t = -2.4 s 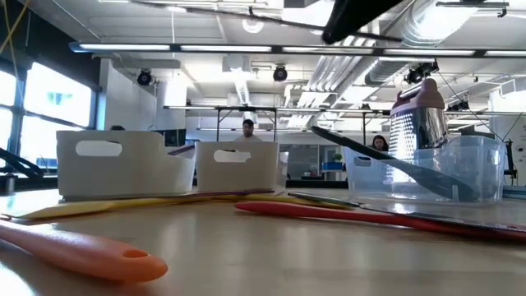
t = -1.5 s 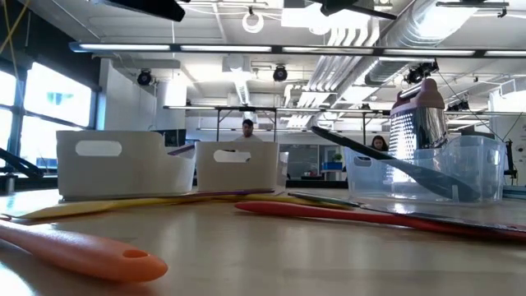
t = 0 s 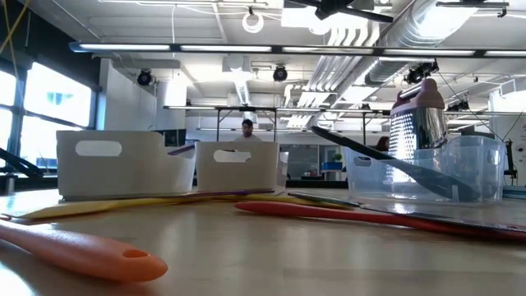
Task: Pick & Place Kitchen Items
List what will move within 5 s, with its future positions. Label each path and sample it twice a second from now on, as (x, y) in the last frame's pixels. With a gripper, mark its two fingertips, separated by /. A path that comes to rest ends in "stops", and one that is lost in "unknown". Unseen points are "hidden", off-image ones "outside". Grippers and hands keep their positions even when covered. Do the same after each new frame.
robot's left gripper: outside outside outside outside/(237, 1) outside outside outside outside outside outside outside
robot's right gripper: (321, 11)/(319, 13) outside outside outside outside outside outside outside outside outside outside

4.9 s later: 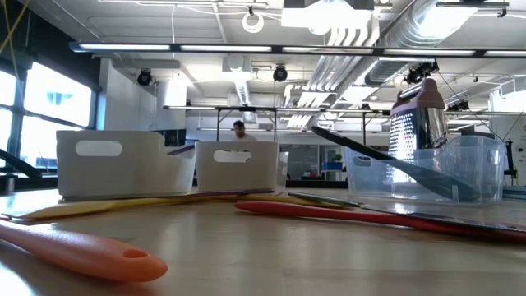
iridescent metal knife: hidden hidden (131, 34) (129, 77) (136, 94) (151, 94) (160, 98) (162, 115) (165, 123) (171, 137) (170, 150)
white plastic bin: (239, 168) (239, 168) (239, 168) (239, 168) (239, 168) (239, 168) (239, 168) (239, 168) (244, 168) (252, 168) (255, 168)
robot's left gripper: outside outside (142, 47)/(142, 47) (135, 100)/(136, 100) (151, 101)/(152, 101) (173, 105)/(173, 105) (171, 108)/(172, 108) (170, 131)/(170, 130) (169, 140)/(169, 139) (166, 145)/(168, 143) (166, 146)/(168, 143)

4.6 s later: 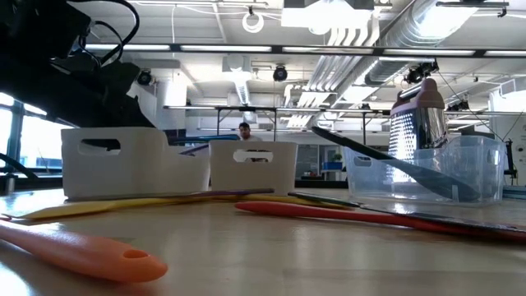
iridescent metal knife: (173, 141) (169, 153) (164, 155) (157, 157) (151, 159) stops
white bin with scooped sides: (134, 164) (133, 164) (125, 164) (116, 165) (111, 165) stops
robot's left gripper: (166, 145)/(168, 143) (165, 147)/(168, 143) (163, 141)/(172, 133) (156, 131)/(167, 124) (148, 121)/(157, 117) (156, 73)/(156, 73) outside outside outside (48, 69)/outside outside

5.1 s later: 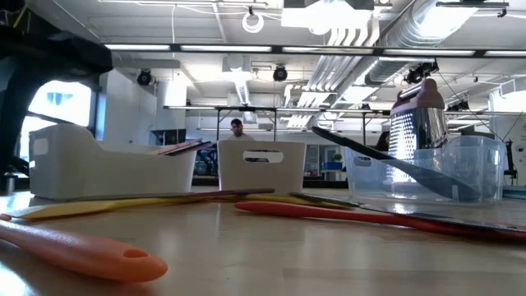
orange silicone spatula: (66, 248) (66, 248) (71, 245) (83, 241) (97, 235) (109, 222) (123, 198) (137, 138) (151, 78) (164, 18) hidden
robot's left gripper: outside outside outside outside outside outside outside outside outside outside (167, 25)/(166, 25)

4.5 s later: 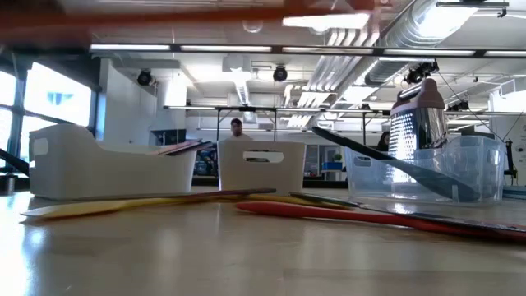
orange silicone spatula: (164, 18) hidden hidden hidden hidden hidden hidden hidden (337, 7) (272, 37) (248, 93)
robot's left gripper: outside (167, 25)/(166, 25) outside outside outside outside outside outside outside (109, 13)/outside outside
robot's right gripper: outside outside outside outside outside outside outside outside outside (251, 16)/(251, 19) (234, 109)/(235, 111)

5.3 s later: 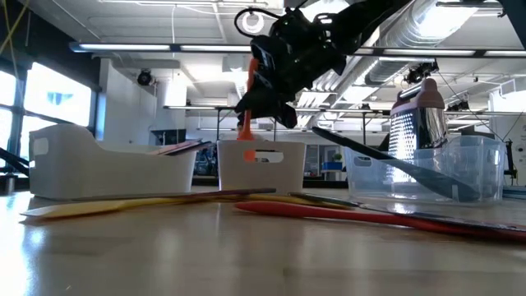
orange silicone spatula: (248, 111) (243, 137) (239, 157) stops
robot's left gripper: outside outside outside outside outside outside (25, 2)/outside (114, 55)/(124, 22) (203, 64)/(180, 47) (312, 56)/(286, 62) (328, 135)/(299, 146)
robot's right gripper: (235, 110)/(238, 116) (240, 120)/(244, 126) (241, 95)/(245, 102) (256, 41)/(258, 50) outside outside outside outside outside outside outside

